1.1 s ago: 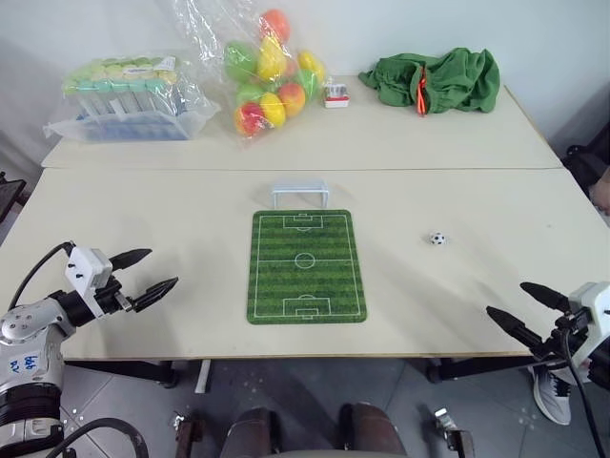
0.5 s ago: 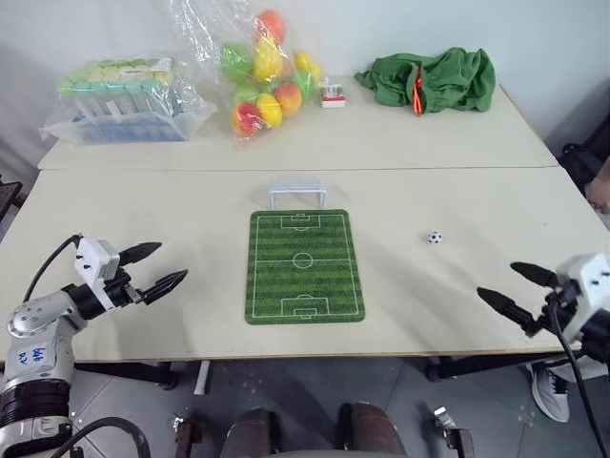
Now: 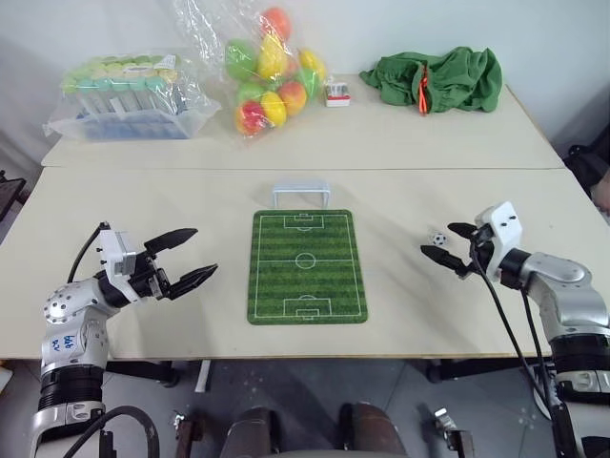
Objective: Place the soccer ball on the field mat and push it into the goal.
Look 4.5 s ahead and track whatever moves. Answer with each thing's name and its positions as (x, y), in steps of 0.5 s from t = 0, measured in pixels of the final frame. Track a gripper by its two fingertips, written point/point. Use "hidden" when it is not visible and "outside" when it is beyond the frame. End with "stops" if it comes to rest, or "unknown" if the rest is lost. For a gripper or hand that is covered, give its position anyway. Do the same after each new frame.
small black and white soccer ball: (437, 239) (417, 239) (354, 260) (335, 274) (317, 287) (302, 298) (302, 298) (302, 298) (301, 237) (299, 189)
left gripper: (197, 230)/(218, 265) (196, 243)/(213, 281) (196, 260)/(210, 302) (195, 260)/(209, 302) (194, 260)/(209, 302) (192, 259)/(209, 301) (193, 261)/(209, 303) (194, 263)/(209, 306) (192, 249)/(209, 289) (191, 237)/(210, 276)
right gripper: (448, 226)/(420, 247) (417, 228)/(400, 245) (344, 253)/(340, 268) (325, 265)/(323, 287) (306, 277)/(305, 306) (291, 287)/(291, 322) (289, 299)/(289, 318) (290, 311)/(290, 317) (313, 235)/(313, 242) (332, 175)/(331, 181)

